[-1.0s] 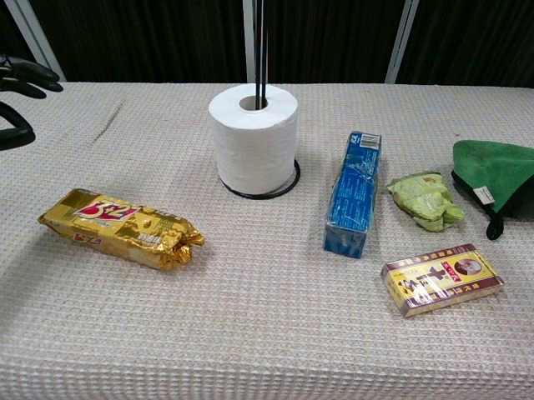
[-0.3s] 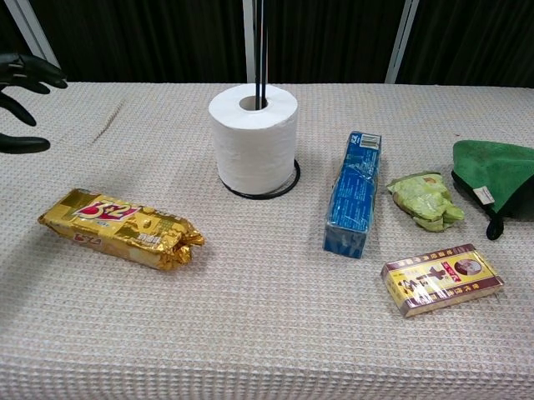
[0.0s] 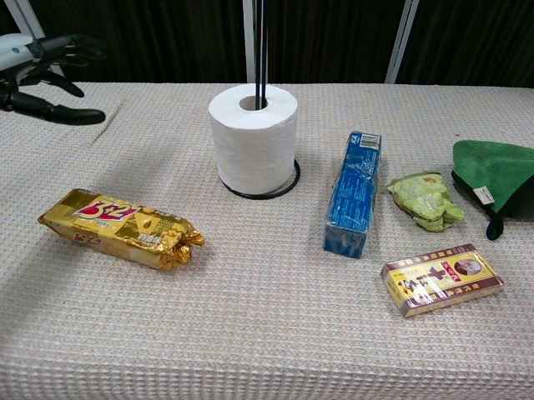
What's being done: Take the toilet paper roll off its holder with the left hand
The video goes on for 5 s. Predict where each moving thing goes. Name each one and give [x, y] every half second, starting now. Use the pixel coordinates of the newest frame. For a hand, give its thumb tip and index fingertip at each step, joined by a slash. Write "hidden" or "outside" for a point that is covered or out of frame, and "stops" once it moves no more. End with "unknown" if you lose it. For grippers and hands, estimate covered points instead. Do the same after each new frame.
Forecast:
white toilet paper roll: [255, 138] [255, 138] [255, 138] [259, 138] [259, 134] [251, 107] [236, 19] hidden [8, 44] [23, 127] [22, 150]
black wire roll holder: [260, 115] [260, 115] [260, 115] [260, 115] [260, 112] [255, 109] [249, 106] stops
left robot hand: [103, 117]/[106, 46] [184, 119]/[177, 60] [226, 138]/[219, 80] [249, 139]/[240, 80] [252, 147]/[246, 79] [249, 131]/[246, 73] outside outside outside [12, 146]/[8, 83] outside

